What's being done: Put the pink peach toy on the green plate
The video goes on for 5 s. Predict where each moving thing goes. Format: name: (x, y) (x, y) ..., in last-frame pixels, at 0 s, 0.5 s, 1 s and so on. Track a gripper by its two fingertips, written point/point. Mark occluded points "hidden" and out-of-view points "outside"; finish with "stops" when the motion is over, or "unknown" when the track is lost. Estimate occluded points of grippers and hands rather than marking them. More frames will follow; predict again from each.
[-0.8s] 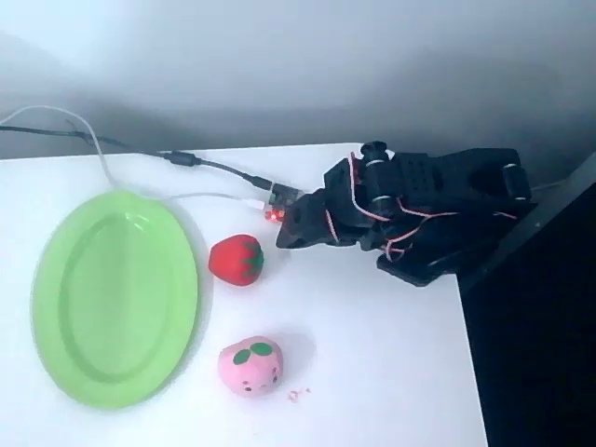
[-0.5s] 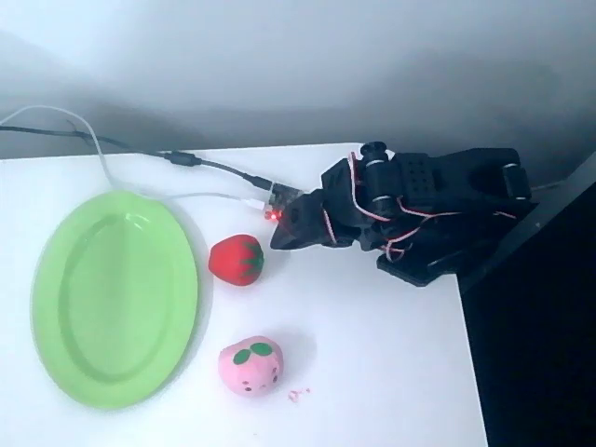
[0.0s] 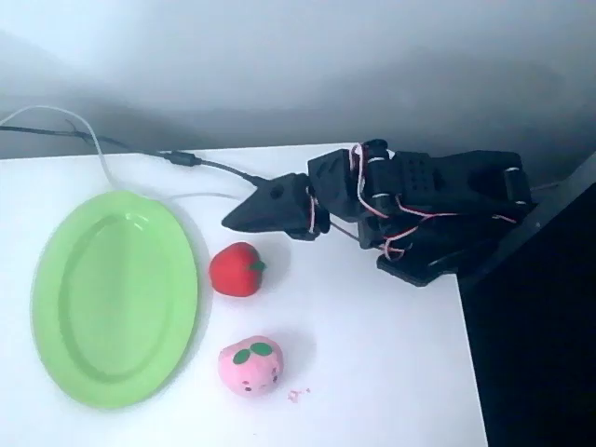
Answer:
pink peach toy: (250, 366) (250, 366) (250, 366) (250, 366) (249, 377) (231, 377) (177, 327) (132, 286) (133, 300) (142, 297) (140, 297)
red strawberry toy: (237, 270) (245, 292) (242, 292) (239, 292) (237, 291) (236, 290) (236, 289) (238, 288) stops
black robot gripper: (223, 223)/(228, 226) (199, 209)/(206, 210) (220, 280)/(238, 264) (240, 352)/(269, 319) (249, 388)/(277, 352) (230, 387)/(256, 367) (169, 337)/(201, 334) (117, 288)/(153, 283) (112, 303)/(163, 294) (117, 299)/(206, 279) (169, 268)/(224, 257)

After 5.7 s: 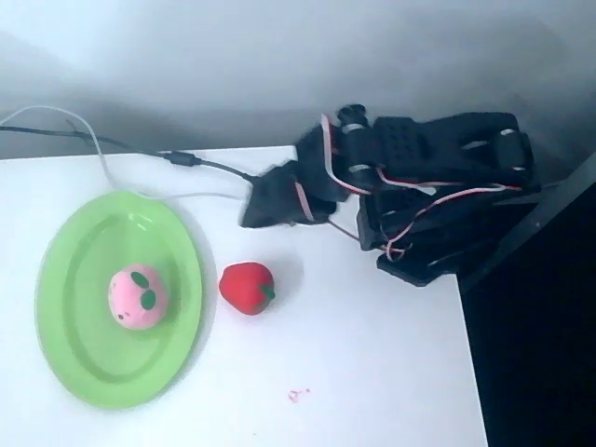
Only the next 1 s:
black robot gripper: (241, 225)/(248, 226) (275, 238)/(279, 238) (276, 242)/(280, 242)

